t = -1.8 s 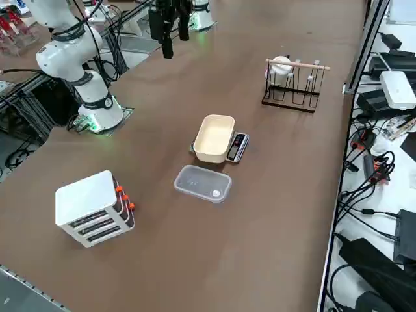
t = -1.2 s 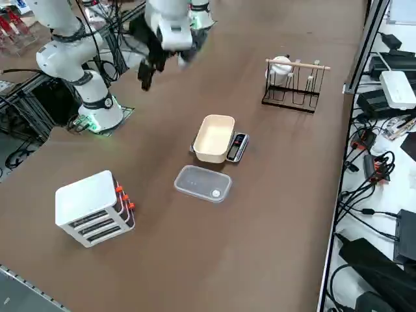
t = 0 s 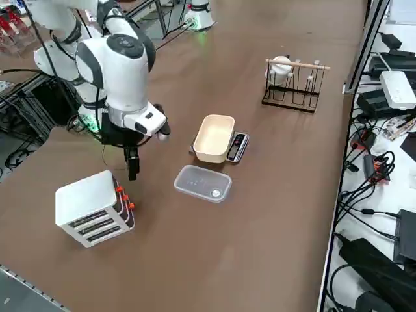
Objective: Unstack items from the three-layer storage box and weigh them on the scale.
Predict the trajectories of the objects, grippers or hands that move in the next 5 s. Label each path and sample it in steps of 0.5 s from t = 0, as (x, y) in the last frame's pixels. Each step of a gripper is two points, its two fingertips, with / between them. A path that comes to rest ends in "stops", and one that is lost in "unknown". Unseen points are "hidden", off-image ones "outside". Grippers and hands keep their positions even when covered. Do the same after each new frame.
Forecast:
translucent top drawer with orange handle: (97, 196) (97, 196) (97, 196) (97, 196) (97, 196) (97, 196) (97, 196) (107, 192) (120, 187) (130, 183) (136, 180)
brown toy chicken wing: hidden hidden hidden hidden hidden hidden hidden hidden (128, 187) (131, 186) (136, 183)
gripper: (132, 180)/(129, 162) (132, 188)/(130, 176) (127, 196)/(125, 183) (124, 196)/(123, 185) (123, 196)/(122, 185) (121, 197)/(120, 187) (121, 193)/(121, 190) (126, 191)/(126, 188) (139, 186)/(139, 184) (160, 178)/(159, 175) (166, 179)/(163, 169)

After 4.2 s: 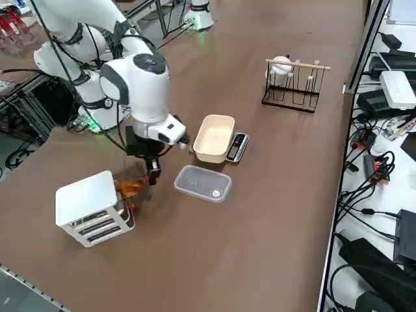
translucent top drawer with orange handle: (126, 184) (133, 181) stops
brown toy chicken wing: (128, 187) (134, 184) (136, 183) (136, 183) (136, 183) (136, 183) (136, 183) (137, 180) (140, 169) (161, 156) (187, 143)
gripper: (151, 183)/(150, 180) (161, 176)/(160, 173) (169, 179)/(166, 160) (157, 166)/(164, 146) (122, 182)/(134, 163) (131, 188)/(142, 169) (132, 193)/(142, 175) (132, 192)/(140, 180) (131, 178)/(139, 166) (151, 152)/(159, 140) (193, 134)/(201, 124)

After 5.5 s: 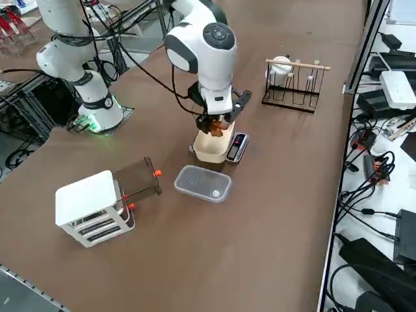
translucent top drawer with orange handle: (135, 181) (135, 181) (135, 181) (132, 182) (119, 188) (105, 193) (97, 196) stops
brown toy chicken wing: (213, 129) (214, 134) (214, 139) (214, 143) stops
gripper: (206, 132)/(216, 120) (193, 138)/(207, 122) (174, 152)/(176, 147) (160, 169)/(160, 169) (149, 174)/(149, 173) (127, 182)/(127, 181) (120, 186)/(120, 185) (138, 182)/(138, 173) (141, 194)/(139, 178) (130, 205)/(129, 193) (127, 204)/(127, 195)

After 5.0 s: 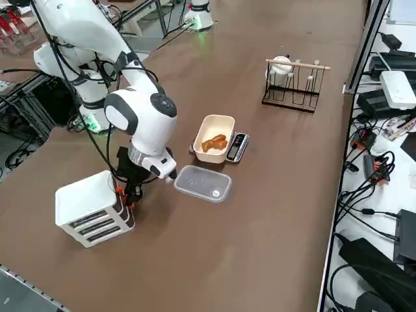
translucent middle drawer with orange handle: (104, 205) (110, 203) (115, 200) (122, 197) (130, 194) (137, 190) stops
round beige toy bun: hidden hidden (124, 200) (128, 198) (135, 195) (142, 191) (144, 190) (144, 190) (144, 190) (143, 185) (142, 179)
gripper: (127, 204)/(127, 195) (127, 202)/(127, 198) (131, 200)/(130, 197) (155, 188)/(155, 185) (166, 186)/(164, 178) (167, 173)/(165, 153) (138, 187)/(142, 169) (136, 195)/(140, 178) (140, 198)/(144, 182) (140, 197)/(144, 184) (142, 183)/(145, 173)

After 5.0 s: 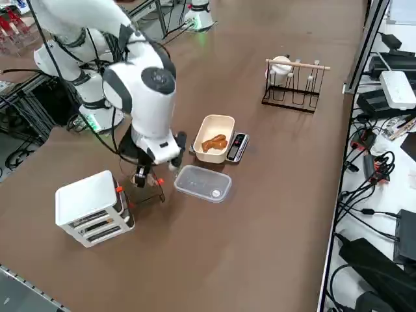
translucent middle drawer with orange handle: (139, 189) (139, 189) (139, 189) (139, 189) (139, 189) (139, 189) (139, 189) (139, 189) (139, 189) (125, 196) (111, 202)
round beige toy bun: (142, 179) (178, 151) (214, 123) (218, 135) (220, 141) stops
gripper: (142, 183)/(145, 173) (173, 148)/(177, 138) (208, 131)/(214, 123) (205, 133)/(218, 116) (193, 135)/(205, 117) (168, 153)/(170, 145) (156, 177)/(156, 177) (170, 169)/(170, 169) (162, 171)/(162, 171) (152, 180)/(152, 179) (131, 189)/(131, 189)

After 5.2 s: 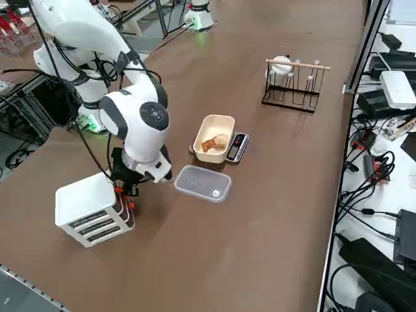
translucent bottom drawer with orange handle: (110, 214) (110, 214) (110, 214) (110, 214) (110, 214) (110, 214) (110, 214) (110, 214) (120, 209) (134, 203) (144, 199)
gripper: (125, 192)/(125, 192) (126, 192)/(126, 191) (142, 193)/(142, 180) (140, 206)/(138, 195) (134, 212)/(133, 201) (132, 212)/(131, 203) (132, 211)/(132, 204) (133, 209)/(132, 207) (139, 207)/(138, 204) (157, 198)/(157, 196) (167, 192)/(167, 190)

